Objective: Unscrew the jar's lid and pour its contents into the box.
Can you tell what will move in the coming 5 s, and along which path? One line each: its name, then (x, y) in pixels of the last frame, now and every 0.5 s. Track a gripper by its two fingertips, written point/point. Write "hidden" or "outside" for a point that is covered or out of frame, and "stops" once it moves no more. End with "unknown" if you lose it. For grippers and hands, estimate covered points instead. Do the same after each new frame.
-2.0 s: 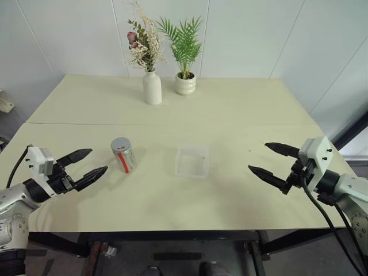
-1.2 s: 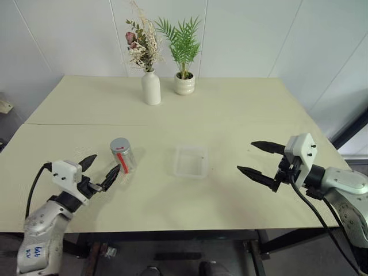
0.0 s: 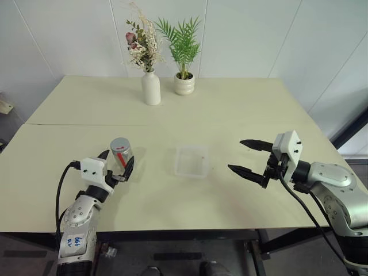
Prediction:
silver jar with red stripe: (124, 157) (124, 157) (128, 156) (151, 135) (185, 140) (199, 145) (200, 145) (201, 147) (201, 150) (202, 153) (202, 154)
gray lid with red mark: (120, 145) (120, 145) (124, 145) (147, 121) (184, 125) (200, 131) (202, 131) (202, 133) (201, 136) (203, 138) (204, 139)
left gripper: (109, 150)/(134, 156) (114, 145)/(139, 151) (121, 147)/(137, 151) (148, 126)/(161, 133) (186, 129)/(194, 140) (200, 136)/(205, 150) (202, 136)/(207, 151) (203, 137)/(207, 153) (203, 139)/(207, 155) (204, 140)/(209, 157) (205, 141)/(210, 159)
right gripper: (240, 141)/(228, 165) (240, 143)/(227, 167) (240, 143)/(227, 167) (237, 126)/(221, 151) (222, 115)/(198, 132) (208, 114)/(183, 131) (206, 116)/(181, 132) (203, 119)/(182, 135) (198, 124)/(183, 137) (196, 127)/(186, 143) (195, 128)/(187, 146)

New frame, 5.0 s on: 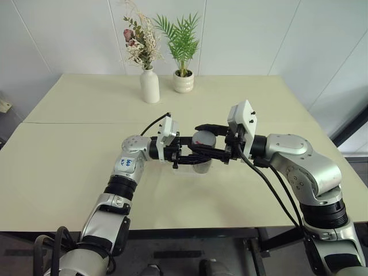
gray lid with red mark: (204, 139) (200, 137) (201, 137) (201, 138) (199, 136) stops
right gripper: (195, 128)/(187, 146) (191, 123)/(182, 151) (189, 118)/(179, 146) (189, 119)/(179, 145) (199, 119)/(190, 145) (203, 120)/(193, 147) (189, 120)/(179, 145) (193, 120)/(183, 146) (200, 119)/(190, 146) (213, 121)/(202, 149) (199, 118)/(189, 145)

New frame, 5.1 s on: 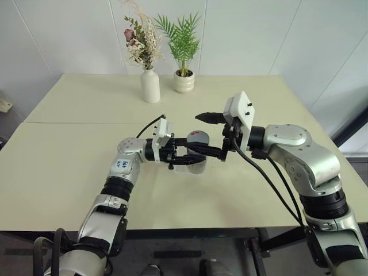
right gripper: (195, 117)/(185, 144) (187, 117)/(178, 144) (189, 117)/(179, 144) (193, 118)/(183, 145) (198, 119)/(188, 146) (202, 120)/(193, 147) (209, 119)/(198, 146) (218, 124)/(207, 150) (212, 130)/(203, 157) (202, 119)/(191, 145) (195, 119)/(185, 143)

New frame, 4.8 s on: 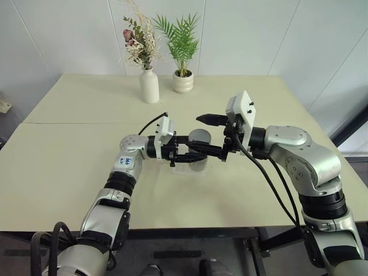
silver jar with red stripe: (199, 152) (199, 151) (199, 150) (199, 149) (200, 147) (201, 149) (200, 149) (197, 149) (194, 146) (180, 130) (165, 122)
gray lid with red mark: (200, 137) (200, 137) (200, 136) (201, 134) (201, 132) (202, 133) (202, 131) (207, 122) (228, 111) (256, 139) (253, 163)
left gripper: (204, 140)/(207, 156) (204, 139)/(207, 156) (204, 139)/(208, 155) (205, 137)/(208, 153) (205, 135)/(209, 152) (206, 137)/(210, 153) (205, 137)/(208, 154) (202, 139)/(205, 156) (198, 136)/(202, 151) (182, 120)/(189, 133) (165, 112)/(174, 124)
right gripper: (196, 118)/(185, 143) (194, 121)/(185, 142) (191, 123)/(185, 141) (191, 122)/(186, 140) (191, 120)/(186, 139) (191, 122)/(187, 140) (191, 119)/(187, 138) (196, 110)/(192, 128) (219, 98)/(211, 115) (253, 128)/(240, 139) (253, 153)/(240, 160)

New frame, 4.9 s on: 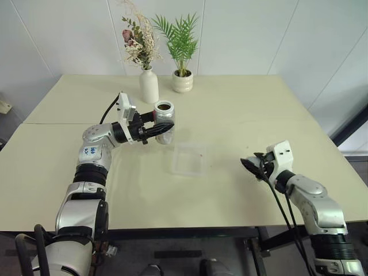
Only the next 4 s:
silver jar with red stripe: (164, 122) (165, 120) (166, 117) (174, 116) (185, 117) (197, 118) (181, 121) (163, 124) (154, 134)
gray lid with red mark: (253, 163) (254, 164) (256, 166) (260, 168) (261, 169) (263, 169) (261, 168) (259, 166) (258, 166)
small brown nut: hidden hidden hidden hidden hidden (190, 170) (200, 171) (201, 169) (202, 168)
left gripper: (165, 113)/(174, 124) (166, 110)/(175, 123) (167, 108)/(175, 123) (176, 108)/(180, 125) (191, 114)/(194, 125) (205, 121)/(208, 126) (185, 120)/(191, 125) (161, 119)/(172, 124) (149, 125)/(163, 131)
right gripper: (254, 154)/(240, 159) (251, 150)/(239, 162) (249, 146)/(237, 165) (247, 146)/(236, 172) (248, 144)/(237, 170) (250, 143)/(238, 168) (248, 141)/(238, 167) (245, 138)/(238, 167) (244, 136)/(237, 165)

